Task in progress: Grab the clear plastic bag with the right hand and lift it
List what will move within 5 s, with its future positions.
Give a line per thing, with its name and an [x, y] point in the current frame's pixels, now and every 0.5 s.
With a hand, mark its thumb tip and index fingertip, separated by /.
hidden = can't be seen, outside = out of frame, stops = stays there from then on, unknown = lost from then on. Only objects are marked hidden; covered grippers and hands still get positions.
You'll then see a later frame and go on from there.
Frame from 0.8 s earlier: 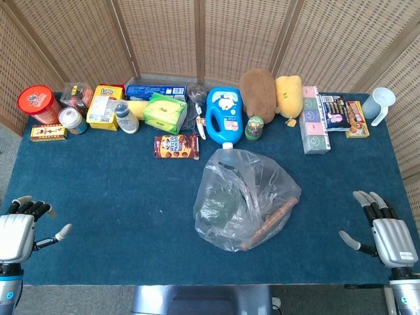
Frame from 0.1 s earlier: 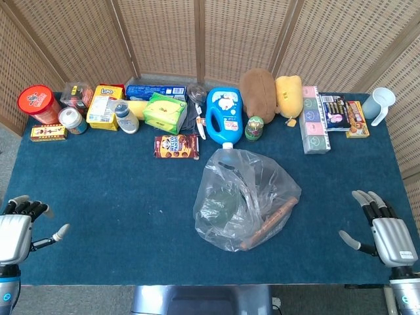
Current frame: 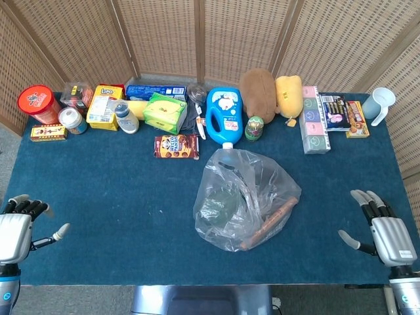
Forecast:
left robot hand: [68, 224]/[52, 216] [69, 219]/[52, 209] [71, 213]/[53, 203] [71, 211]/[53, 200] [68, 211]/[51, 201] [67, 212]/[50, 202] [66, 212]/[49, 203] [65, 212]/[48, 203] [65, 212]/[48, 203] [67, 211]/[50, 202] [68, 211]/[51, 201]
right robot hand: [340, 232]/[352, 192] [330, 224]/[336, 187] [312, 215]/[311, 184] [289, 213]/[283, 187] [270, 215]/[262, 191] [258, 216]/[249, 193] [248, 219]/[240, 196] [245, 213]/[234, 192] [248, 201]/[231, 184] [246, 193]/[221, 188] [235, 190]/[206, 196]

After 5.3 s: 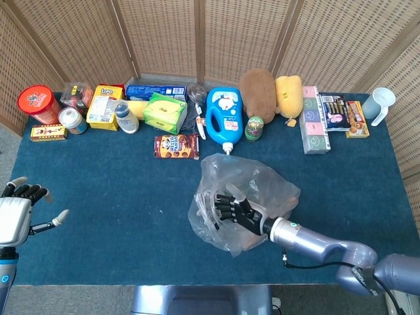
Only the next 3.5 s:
clear plastic bag with items inside: [240, 203] [240, 202] [241, 203] [242, 202] [243, 200] [244, 198] [234, 186] [230, 178]
right robot hand: [228, 186]/[199, 196] [225, 177]/[194, 192] [229, 169]/[198, 192] [222, 169]/[200, 188] [226, 170]/[212, 176] [237, 162]/[227, 158] [247, 147]/[237, 142] [254, 138]/[245, 132]

